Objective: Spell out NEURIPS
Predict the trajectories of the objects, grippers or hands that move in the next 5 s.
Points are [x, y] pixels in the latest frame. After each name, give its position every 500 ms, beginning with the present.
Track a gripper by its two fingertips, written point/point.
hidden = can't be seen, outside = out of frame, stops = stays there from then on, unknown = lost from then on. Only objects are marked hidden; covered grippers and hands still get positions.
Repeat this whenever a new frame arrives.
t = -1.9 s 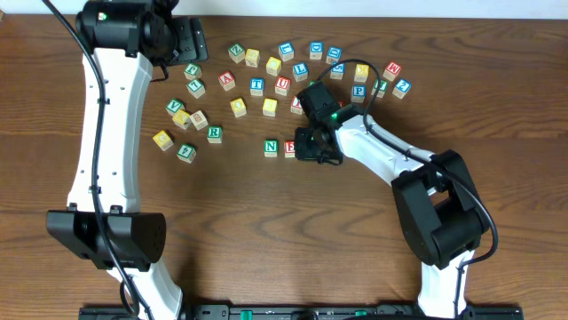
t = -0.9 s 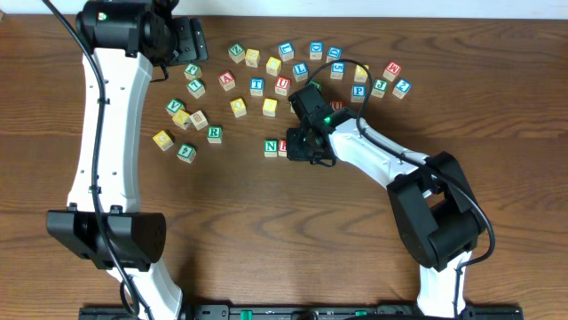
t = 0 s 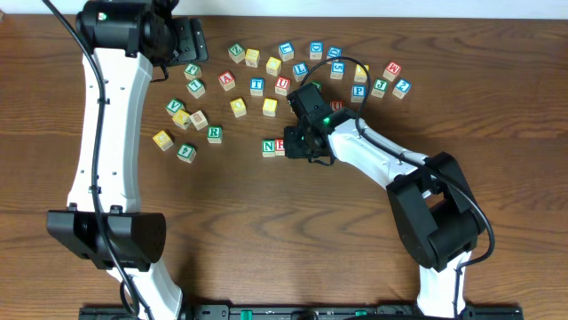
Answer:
robot's left gripper: [152, 53]/[195, 46] [152, 57]/[195, 50] [152, 73]/[195, 66] [152, 77]/[195, 71] [154, 79]/[196, 70] [157, 73]/[198, 64] [157, 72]/[198, 63] [160, 74]/[201, 65] [160, 72]/[201, 63] [164, 78]/[203, 69] [150, 75]/[191, 66]
robot's right gripper: [291, 148]/[296, 148] [306, 143]/[315, 144] [312, 130]/[328, 129] [312, 122]/[331, 121] [320, 109]/[340, 110] [321, 110]/[341, 111] [320, 109]/[341, 111] [322, 109]/[343, 111] [321, 75]/[343, 75] [316, 74]/[336, 75] [289, 65]/[307, 67]

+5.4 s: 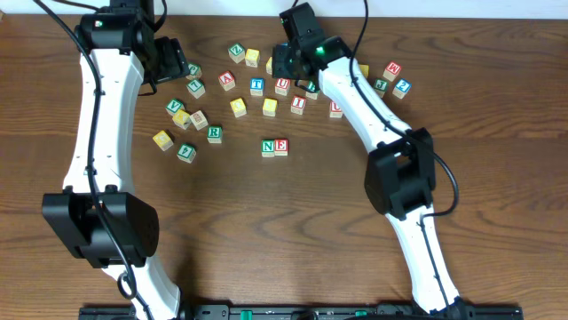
red U block: [282, 86] [282, 86] [282, 86] [283, 87] [288, 87] [309, 85] [310, 126] [304, 143] [301, 146] stops
robot's right gripper: [274, 65]/[292, 66] [276, 76]/[292, 77] [276, 79]/[290, 80] [279, 82]/[288, 82] [284, 78]/[292, 79] [307, 77]/[317, 78] [304, 120]/[313, 119] [298, 137]/[306, 136] [295, 139]/[304, 138] [295, 141]/[307, 140] [308, 129]/[321, 130]

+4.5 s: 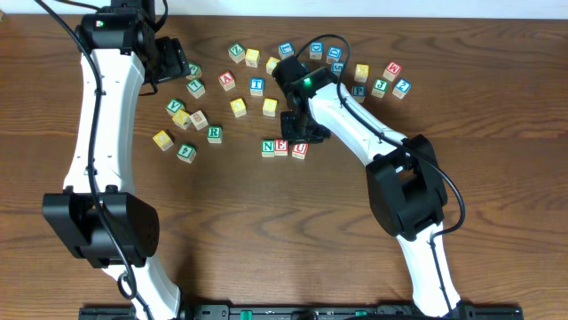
robot's right gripper: [295, 141]/[307, 140] [308, 129]/[321, 130] [317, 143]/[326, 143] [310, 148]/[319, 148] [303, 144]/[312, 144] [302, 143]/[311, 143] [310, 144]/[312, 143] [297, 161]/[297, 161] stops

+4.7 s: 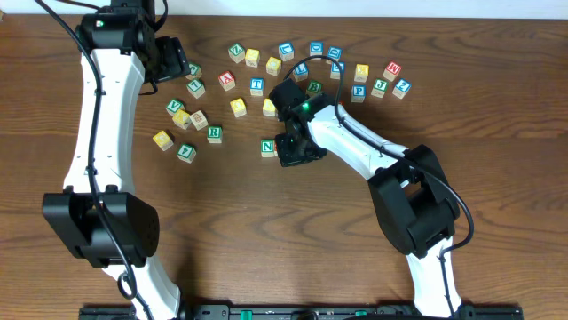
robot's left gripper: [134, 79]/[175, 67] [134, 79]/[175, 67] [134, 80]/[175, 69] [134, 82]/[175, 71] [123, 87]/[167, 75] [124, 90]/[168, 77] [124, 90]/[168, 77] [125, 88]/[168, 75] [125, 88]/[168, 75] [129, 87]/[173, 75] [132, 84]/[175, 72]
robot's right gripper: [293, 160]/[293, 160] [292, 156]/[292, 156] [316, 123]/[316, 123] [331, 118]/[333, 118] [332, 112]/[337, 112] [330, 110]/[338, 110] [330, 110]/[338, 110] [330, 110]/[338, 110] [329, 109]/[338, 109] stops

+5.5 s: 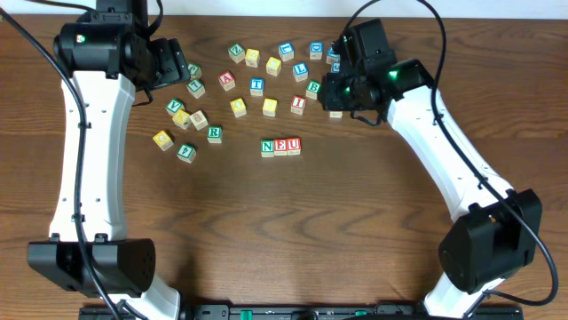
robot's left gripper: [131, 81]/[175, 69] [131, 74]/[175, 62] [147, 82]/[187, 71] [170, 105]/[206, 98] [186, 117]/[220, 113] [191, 124]/[224, 120] [202, 134]/[227, 132] [204, 138]/[227, 136] [209, 135]/[224, 134] [211, 135]/[222, 134] [210, 119]/[222, 118]
robot's right gripper: [318, 95]/[334, 95] [300, 78]/[318, 77] [295, 81]/[315, 80] [303, 87]/[323, 86] [328, 89]/[348, 90] [328, 91]/[349, 93] [328, 92]/[350, 93] [328, 93]/[350, 94] [328, 93]/[351, 94] [327, 93]/[351, 94] [334, 91]/[358, 92]

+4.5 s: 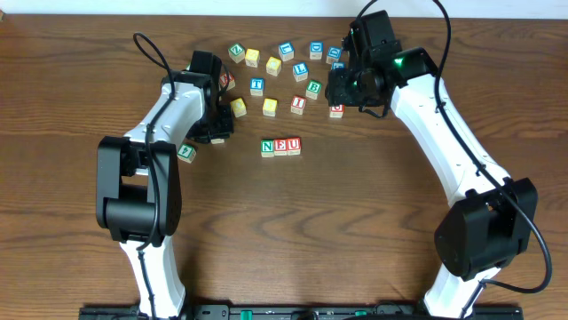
robot's left gripper: [211, 135]/[222, 134] [210, 119]/[222, 118] [289, 113]/[301, 114] [321, 136]/[332, 138] [318, 137]/[330, 139] [314, 142]/[325, 144] [309, 143]/[320, 144] [306, 143]/[318, 144] [306, 143]/[318, 144] [305, 145]/[317, 146] [302, 147]/[317, 147]
robot's right gripper: [327, 93]/[351, 94] [334, 91]/[358, 92] [377, 86]/[401, 91] [386, 95]/[411, 101] stops

